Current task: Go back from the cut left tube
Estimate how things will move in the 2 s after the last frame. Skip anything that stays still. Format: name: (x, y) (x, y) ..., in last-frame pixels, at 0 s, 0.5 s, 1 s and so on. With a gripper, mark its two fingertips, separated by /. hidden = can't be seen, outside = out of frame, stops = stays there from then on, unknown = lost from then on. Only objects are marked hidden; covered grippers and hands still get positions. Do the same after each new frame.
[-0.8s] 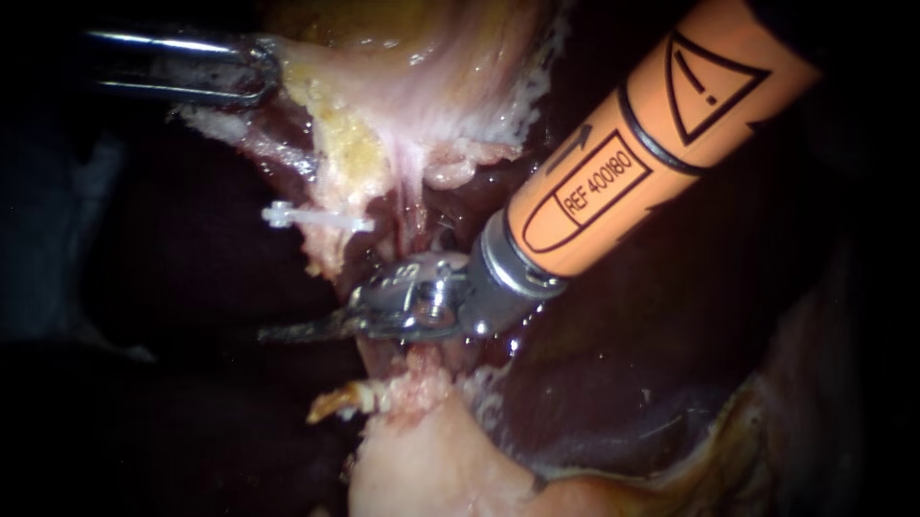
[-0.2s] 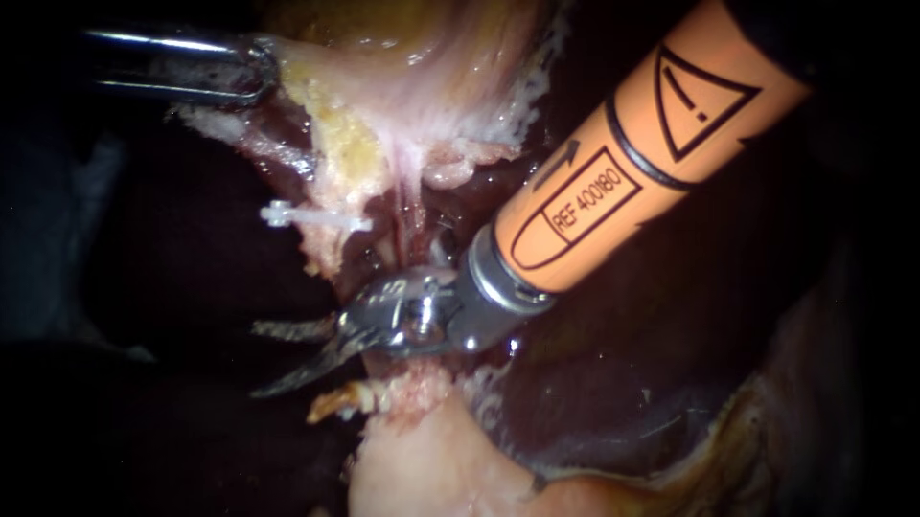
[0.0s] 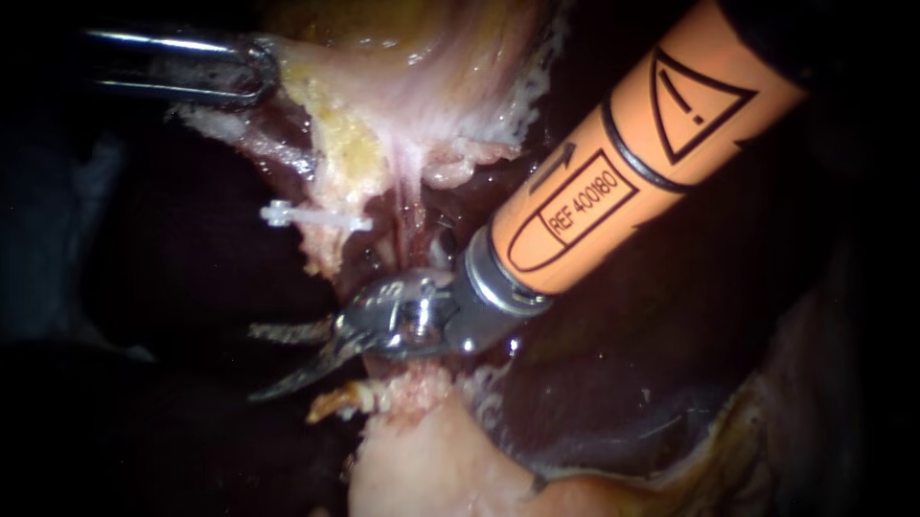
yellowish gallbladder: (391, 83) (391, 83) (391, 83) (394, 83) (415, 86)
left gripper: (277, 69)/(275, 55) (276, 70)/(273, 55) (275, 70)/(272, 56) (280, 73)/(277, 58) (323, 97)/(320, 81)
right gripper: (249, 330)/(247, 399) (388, 307)/(395, 388) (519, 276)/(530, 365) (553, 249)/(560, 339) (559, 247)/(565, 336)

